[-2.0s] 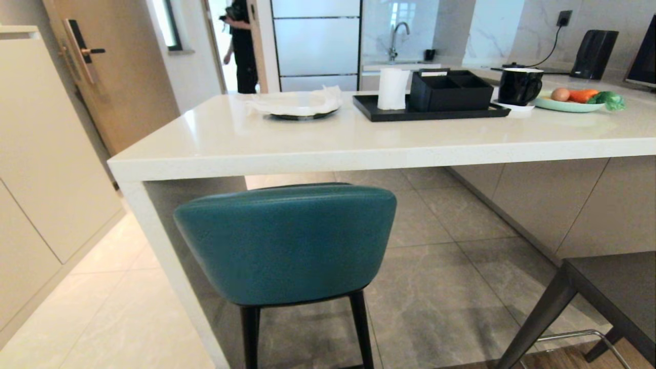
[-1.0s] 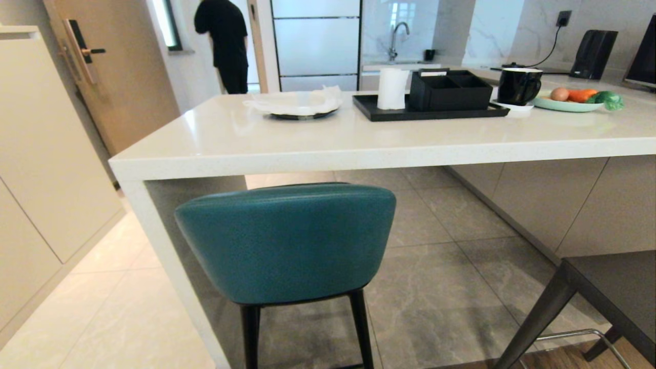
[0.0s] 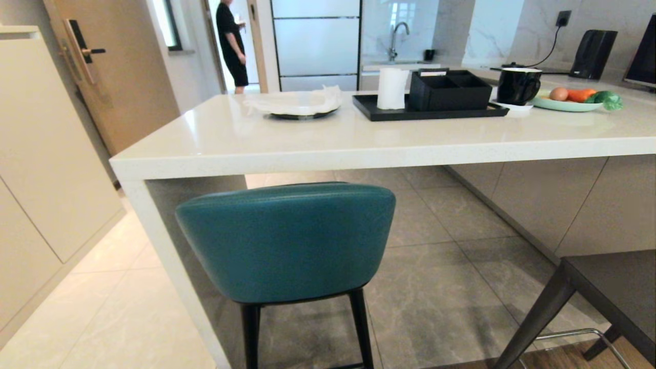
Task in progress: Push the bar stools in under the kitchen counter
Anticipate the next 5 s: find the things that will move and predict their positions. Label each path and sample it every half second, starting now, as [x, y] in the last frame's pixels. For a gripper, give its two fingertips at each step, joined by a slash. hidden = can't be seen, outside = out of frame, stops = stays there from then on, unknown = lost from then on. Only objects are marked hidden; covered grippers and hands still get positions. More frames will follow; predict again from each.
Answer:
teal bar stool: [293, 269] [293, 269] [293, 269] [293, 269] [293, 269] [293, 269] [293, 269] [293, 269] [293, 269] [298, 267] [314, 264]
robot's left gripper: outside outside [2, 347]/[5, 347] [133, 276]/[135, 276] [190, 263]/[192, 263] [198, 243]/[199, 243] [194, 233]/[195, 232] [199, 224]/[201, 224] [197, 226]/[199, 226] [206, 213]/[207, 213] [235, 213]/[237, 213]
robot's right gripper: outside outside outside [606, 268]/[608, 268] [526, 246]/[527, 246] [476, 214]/[477, 213] [458, 202]/[459, 202] [444, 197]/[445, 197] [426, 195]/[427, 194] [427, 186]/[427, 186] [416, 189]/[417, 189]

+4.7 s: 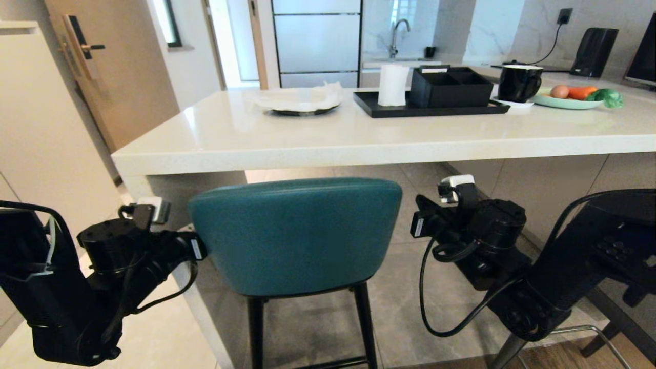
teal bar stool: [301, 265] [321, 263] [321, 263] [307, 266] [308, 266] stops
gray bar stool: [601, 310] [601, 310] [601, 310] [601, 310] [601, 310] [601, 310] [601, 310] [592, 294] [578, 275] [571, 263] [564, 252]
robot's left gripper: [213, 213]/[214, 213] [240, 213]/[241, 213] [232, 215]/[233, 215] [215, 212]/[216, 212] [221, 211]/[222, 211] [221, 211]/[222, 211] [223, 211]/[224, 211] stops
robot's right gripper: [421, 186]/[422, 186] [416, 187]/[417, 187] [408, 199]/[409, 199] [409, 203]/[410, 203] [431, 190]/[432, 190] [409, 190]/[410, 190] [396, 194]/[397, 194] stops

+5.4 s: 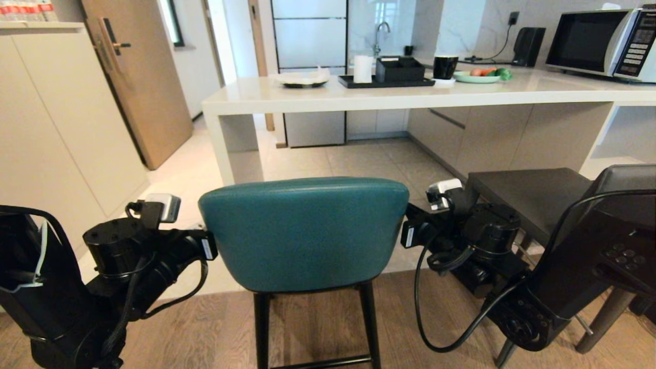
robot's left gripper: [227, 210]/[229, 210] [225, 216]/[226, 216] [192, 222]/[194, 222] [159, 226]/[160, 225] [108, 188]/[110, 188] outside outside outside outside outside outside
robot's right gripper: [397, 194]/[398, 194] [399, 197]/[400, 197] [436, 190]/[437, 190] [481, 186]/[481, 186] [575, 150]/[576, 150] outside outside outside outside outside outside

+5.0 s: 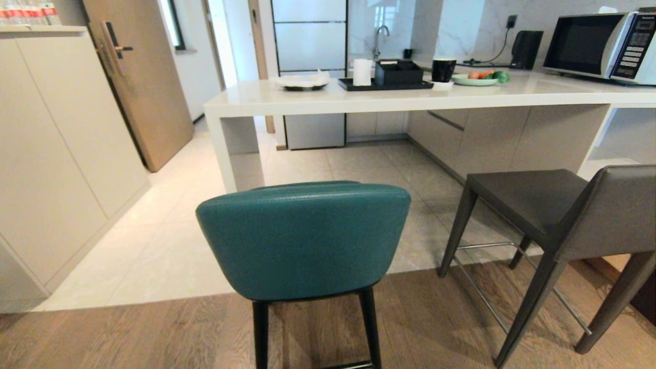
teal bar stool: [309, 268] [309, 268] [305, 268] [283, 269] [262, 270] [244, 272] [228, 275] [209, 295] [201, 296] [177, 294] [145, 292]
gray bar stool: [559, 243] [559, 243] [558, 243] [553, 242] [548, 242] [541, 241] [538, 243] [553, 262] [551, 264] [541, 264] [525, 265]

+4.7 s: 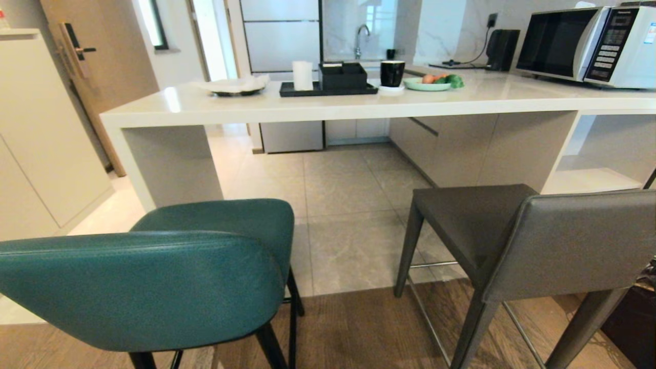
teal bar stool: [165, 293] [132, 291] [108, 287] [92, 283] [76, 280] [62, 277] [55, 278] [52, 283] [49, 289] stops
gray bar stool: [537, 264] [511, 266] [480, 269] [435, 270] [390, 271] [348, 272] [324, 275] [328, 286] [328, 294] stops
robot's left gripper: outside outside outside outside outside outside outside outside outside outside [86, 252]/[88, 253]
robot's right gripper: outside outside outside outside outside outside outside outside outside outside [640, 231]/[641, 231]

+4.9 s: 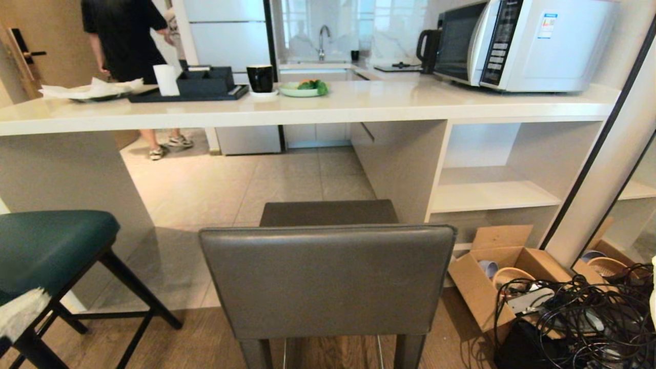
teal bar stool: [49, 289] [49, 289] [49, 289] [49, 289] [49, 289] [49, 290] [44, 297] [34, 308] [34, 309] [36, 305] [40, 299]
gray bar stool: [328, 294] [328, 294] [328, 294] [330, 291] [332, 289] [334, 286] [338, 288] [338, 293] [343, 297] stops
robot's left gripper: [50, 282]/[52, 283] [172, 242]/[174, 243] [205, 254]/[207, 254] [228, 250]/[229, 251] [240, 239]/[241, 239] [245, 234]/[247, 234] [247, 234]/[248, 235] [248, 234]/[249, 235] [267, 252]/[268, 252] [271, 258]/[272, 259] [271, 257]/[273, 258]
robot's right gripper: outside [542, 208]/[543, 208] [474, 232]/[475, 231] [453, 235]/[454, 235] [440, 222]/[441, 222] [438, 222]/[439, 222] [438, 222]/[439, 222] [437, 223]/[438, 223] [437, 234]/[438, 233] stops

